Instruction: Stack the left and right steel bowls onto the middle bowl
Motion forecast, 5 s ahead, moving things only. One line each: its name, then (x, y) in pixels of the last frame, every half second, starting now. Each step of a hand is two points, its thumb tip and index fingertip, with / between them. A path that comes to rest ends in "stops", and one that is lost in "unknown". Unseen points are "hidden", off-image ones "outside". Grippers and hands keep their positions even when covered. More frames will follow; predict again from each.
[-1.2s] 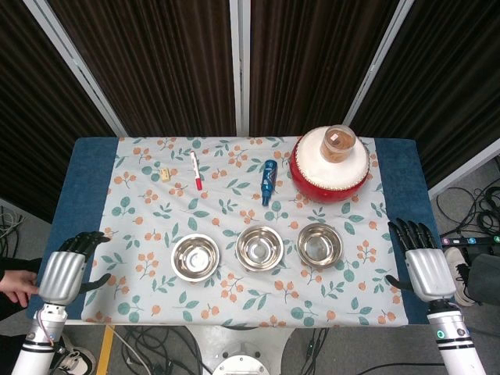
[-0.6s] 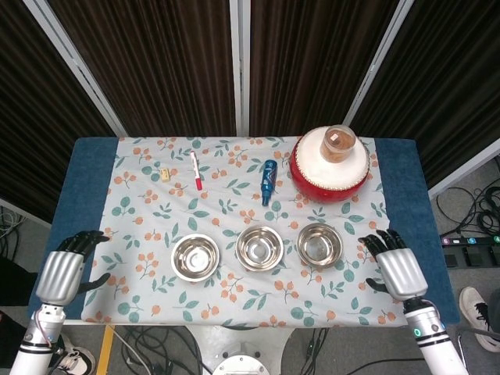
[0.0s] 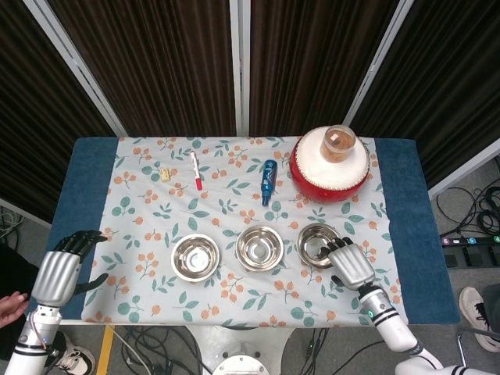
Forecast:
steel bowl: (320, 245) (317, 242) (312, 239) (285, 234) (260, 245) (257, 249) stops
left robot hand: (108, 274)/(108, 238) (107, 274)/(107, 239) (107, 274)/(106, 239) (103, 275)/(102, 239) (98, 275)/(96, 239) (107, 279)/(109, 243) (145, 291)/(155, 260) (177, 297)/(194, 270) (185, 288)/(199, 267) (193, 282)/(206, 266) (199, 279)/(211, 264)
right robot hand: (331, 277)/(319, 255) (320, 267)/(311, 248) (315, 263)/(307, 245) (288, 260)/(278, 243) (270, 266)/(254, 244) (283, 259)/(260, 227) (309, 239)/(290, 200) (331, 225)/(319, 181) (340, 224)/(330, 180) (347, 223)/(338, 178) (351, 221)/(343, 176)

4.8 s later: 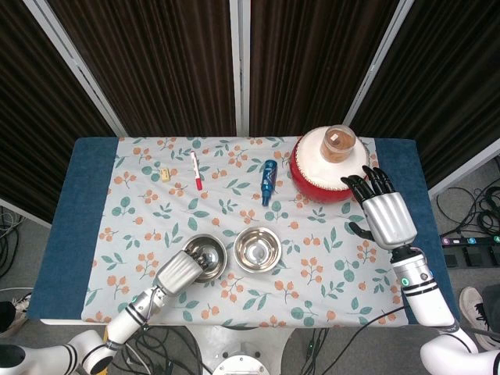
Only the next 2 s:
steel bowl: (204, 258) (205, 254) (255, 252) (261, 247) (259, 248)
left robot hand: (198, 280)/(209, 265) (202, 277)/(214, 262) (250, 275)/(264, 260) (249, 264)/(261, 249) (237, 256)/(249, 243)
right robot hand: (350, 223)/(341, 178) (352, 219)/(345, 173) (377, 201)/(383, 149) (386, 203)/(393, 149) (383, 207)/(389, 153)

